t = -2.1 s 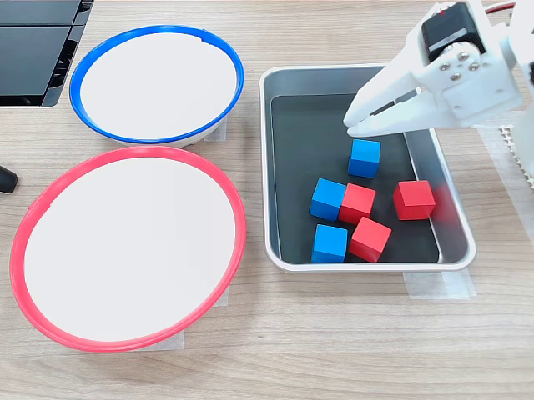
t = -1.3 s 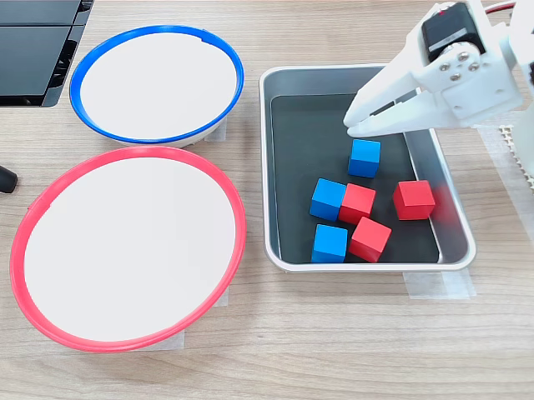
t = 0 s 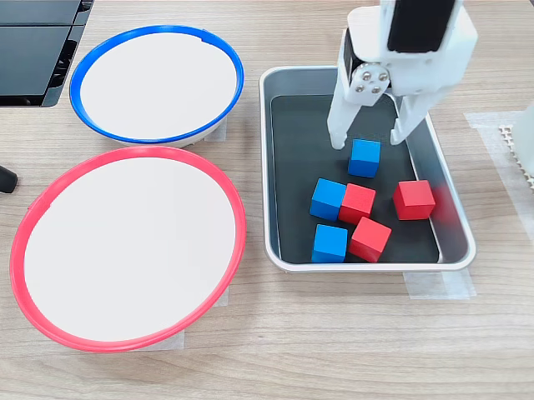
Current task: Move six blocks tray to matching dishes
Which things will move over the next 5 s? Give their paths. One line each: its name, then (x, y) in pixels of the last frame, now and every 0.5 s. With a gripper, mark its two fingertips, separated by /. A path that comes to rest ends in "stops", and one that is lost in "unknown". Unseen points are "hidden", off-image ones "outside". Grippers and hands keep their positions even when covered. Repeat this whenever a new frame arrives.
blue block: (364, 158) (365, 155) (180, 55) (177, 71) (174, 87) (172, 97) (172, 97) (166, 90) stops
blue block: (328, 199) (328, 199) (328, 199) (329, 199) (329, 199) (308, 175) (206, 65) (172, 116) stops
gripper: (388, 145)/(345, 148) (374, 148)/(360, 150) (190, 51)/(176, 48) (229, 76)/(226, 77) (337, 168)/(323, 197) (337, 186)/(333, 197) (214, 66)/(203, 72) (202, 70)/(193, 75) (342, 159)/(342, 159) (389, 175)/(352, 172) (375, 203)/(341, 198)

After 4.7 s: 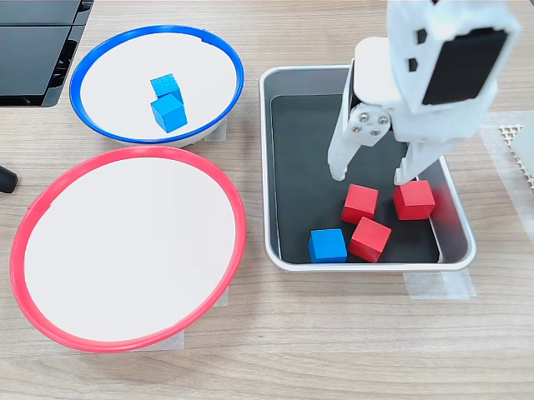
red block: (360, 203) (357, 203) (267, 218) (177, 232) (141, 238) stops
red block: (414, 200) (414, 200) (414, 200) (414, 200) (414, 200) (414, 200) (354, 215) (253, 241) (153, 266) stops
red block: (370, 239) (370, 239) (370, 239) (370, 239) (370, 239) (370, 239) (370, 239) (370, 239) (370, 239) (370, 239) (365, 199)
gripper: (391, 183)/(347, 179) (368, 204)/(353, 202) (186, 165)/(167, 161) (220, 222)/(197, 226) (407, 143)/(404, 177) (403, 184)/(416, 226) (386, 172)/(388, 185) (170, 227)/(150, 239) (308, 180)/(307, 181) (379, 208)/(364, 242) (391, 202)/(387, 218)

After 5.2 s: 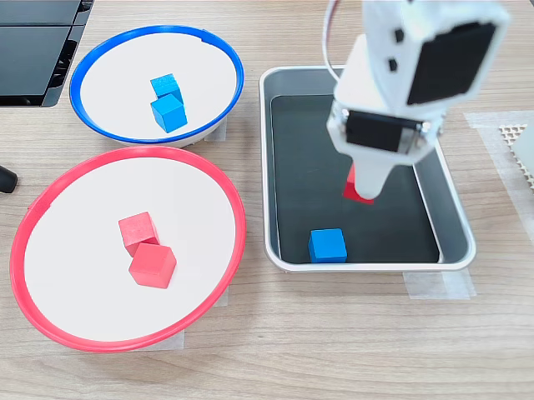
blue block: (169, 113) hidden hidden hidden (169, 113) (169, 113) (165, 113) (155, 112) stops
blue block: (328, 247) (328, 247) (328, 247) (330, 246) (331, 246) (278, 161) (213, 83) (188, 101) (183, 104) stops
red block: (363, 182) (177, 223) (185, 225) (180, 228) (175, 232) stops
gripper: (382, 173)/(378, 185) (197, 223)/(184, 229) (208, 204)/(160, 211) (343, 202)/(313, 206) (349, 240)/(314, 245) (371, 169)/(356, 175) (192, 77)/(178, 75) (218, 60)/(215, 60) (325, 128)/(325, 127) (359, 133)/(359, 133) (359, 133)/(359, 133)

